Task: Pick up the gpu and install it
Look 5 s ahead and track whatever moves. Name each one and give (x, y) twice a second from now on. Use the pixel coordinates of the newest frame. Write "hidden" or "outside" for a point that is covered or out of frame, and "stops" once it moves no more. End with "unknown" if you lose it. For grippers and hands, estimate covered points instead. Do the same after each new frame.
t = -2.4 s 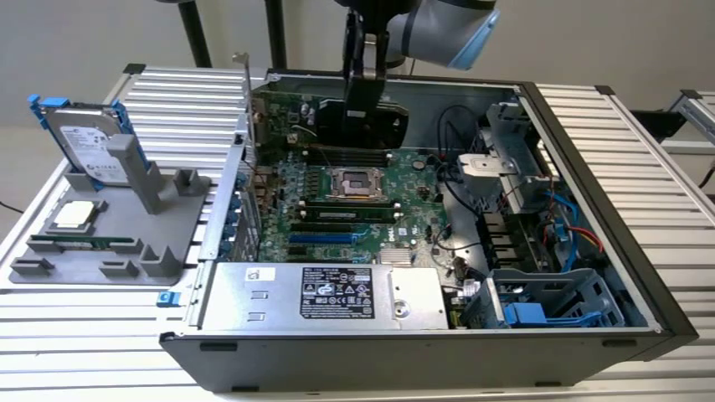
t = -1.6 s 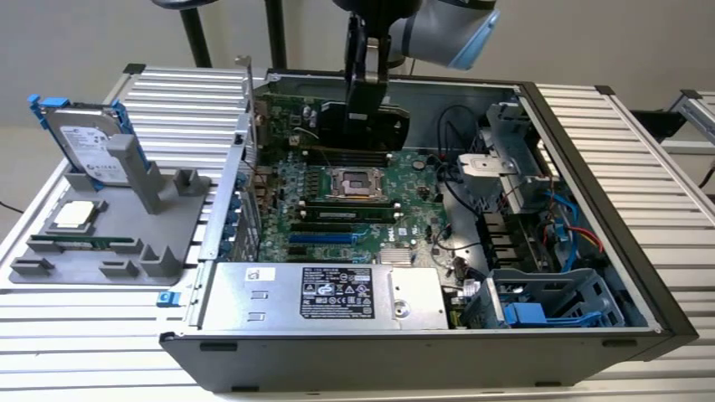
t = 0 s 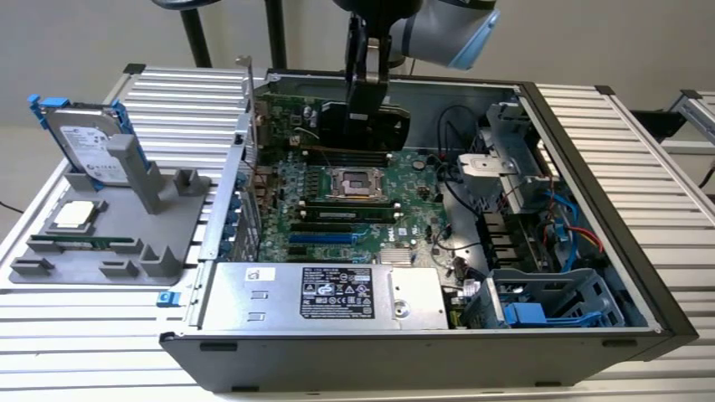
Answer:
graphics card with black cooler: (328, 122) (328, 123) (328, 124) (328, 125) (328, 126) (329, 128) (330, 130) (332, 132) stops

